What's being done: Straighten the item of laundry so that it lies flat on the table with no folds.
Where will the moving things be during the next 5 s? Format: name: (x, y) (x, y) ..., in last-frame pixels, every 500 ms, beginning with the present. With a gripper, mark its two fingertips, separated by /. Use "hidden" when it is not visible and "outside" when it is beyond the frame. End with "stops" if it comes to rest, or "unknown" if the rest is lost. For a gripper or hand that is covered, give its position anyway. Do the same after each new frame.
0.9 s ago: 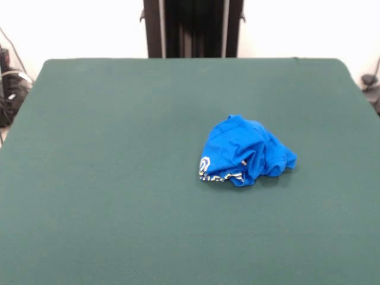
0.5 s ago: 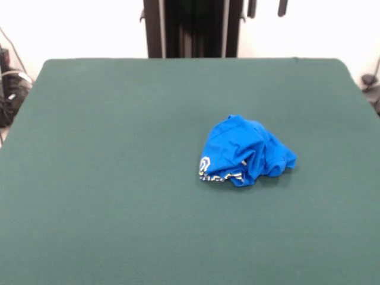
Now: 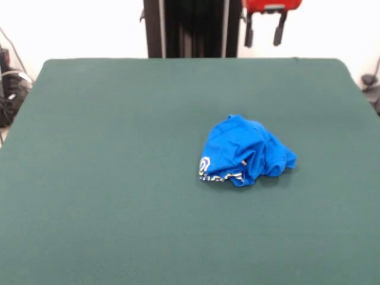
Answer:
blue shirt with white print: (244, 152) (244, 152) (244, 152) (244, 154) (243, 156) (242, 156) (232, 140) (220, 94) (204, 75) (175, 126) (185, 111)
gripper: (277, 46)/(256, 47) (273, 72)/(252, 73) (269, 108)/(247, 109) (267, 138)/(244, 138) (260, 153)/(238, 153) (241, 153)/(236, 153) (232, 145)/(230, 145) (230, 67)/(227, 66) (207, 6)/(205, 3) (148, 127)/(145, 126) (160, 100)/(158, 99)

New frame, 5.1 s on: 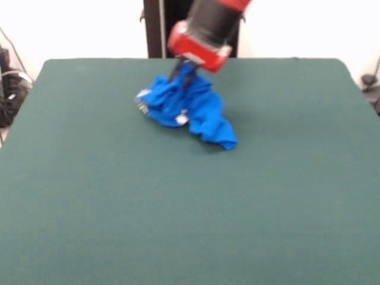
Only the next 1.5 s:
blue shirt with white print: (188, 106) (198, 116) (189, 135) (177, 155)
gripper: (170, 94)/(168, 92) (202, 114)/(199, 113) (193, 138)/(190, 137) (187, 183)/(184, 183)

